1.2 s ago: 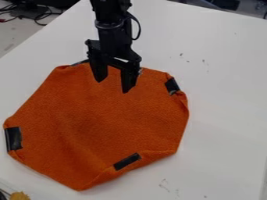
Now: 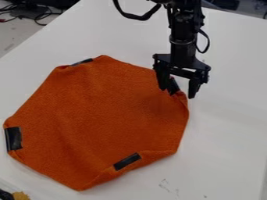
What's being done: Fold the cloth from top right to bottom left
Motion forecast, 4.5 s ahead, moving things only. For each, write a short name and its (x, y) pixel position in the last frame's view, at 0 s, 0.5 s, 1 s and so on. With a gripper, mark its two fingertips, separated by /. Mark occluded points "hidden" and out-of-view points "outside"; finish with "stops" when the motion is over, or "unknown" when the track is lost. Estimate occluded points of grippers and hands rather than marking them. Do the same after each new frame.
orange cloth with black tape: (96, 120) (96, 120) (96, 120) (97, 119) (97, 120) (89, 121) (81, 123) (77, 125) stops
black robot gripper: (163, 90)/(191, 98) (165, 77)/(192, 84) (161, 90)/(187, 94) (165, 89)/(178, 89) (166, 88)/(172, 89) (131, 71)/(138, 71) (86, 75)/(93, 73) (57, 105)/(65, 101) (46, 113)/(65, 111) (51, 78)/(80, 86)

